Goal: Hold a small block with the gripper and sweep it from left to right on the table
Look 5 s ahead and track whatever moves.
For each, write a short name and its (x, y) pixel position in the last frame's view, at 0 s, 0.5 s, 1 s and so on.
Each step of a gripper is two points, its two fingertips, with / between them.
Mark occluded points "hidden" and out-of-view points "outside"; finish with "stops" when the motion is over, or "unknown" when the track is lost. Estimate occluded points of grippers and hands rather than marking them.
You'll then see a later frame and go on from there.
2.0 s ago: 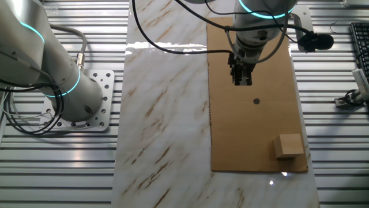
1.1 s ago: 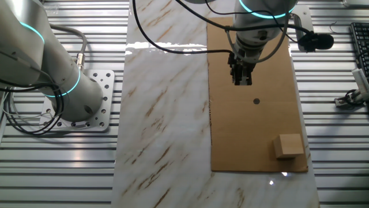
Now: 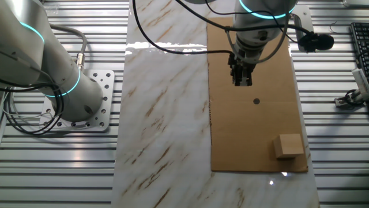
gripper: (236, 83)/(236, 83) (244, 103)/(244, 103) (250, 103)/(250, 103) (253, 103)/(253, 103) (257, 104)/(257, 104) stops

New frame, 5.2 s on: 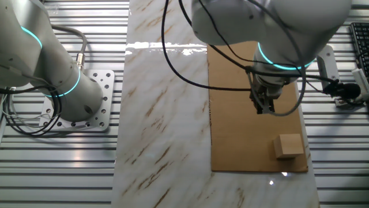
gripper: (257, 104)/(257, 104) (257, 104)/(257, 104) (257, 104)/(257, 104) (258, 106)/(258, 106) (261, 113)/(261, 113) (270, 121)/(270, 121) (272, 127)/(272, 127) (282, 129)/(282, 129) (292, 130)/(292, 130) (297, 131)/(297, 131) (297, 132)/(297, 132)

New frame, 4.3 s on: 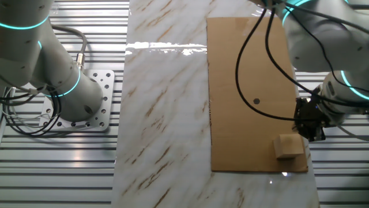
gripper: (296, 130)/(296, 130) (297, 131)/(297, 131) (297, 132)/(297, 132) (297, 132)/(297, 132) (297, 132)/(297, 132) (297, 131)/(297, 131) (297, 132)/(297, 132) (297, 132)/(297, 132) (297, 132)/(297, 132) (297, 134)/(297, 134) (297, 140)/(297, 140)

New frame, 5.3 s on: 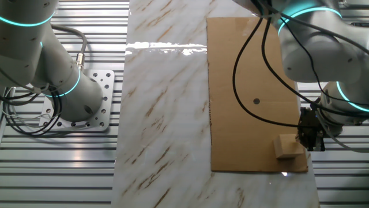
gripper: (298, 141)/(298, 141) (298, 142)/(298, 143) (297, 136)/(300, 149) (296, 131)/(301, 156) (296, 135)/(300, 155) (296, 135)/(300, 155) (296, 135)/(300, 155) (296, 135)/(300, 155) (296, 136)/(300, 155) (295, 130)/(302, 161) (296, 130)/(303, 163)

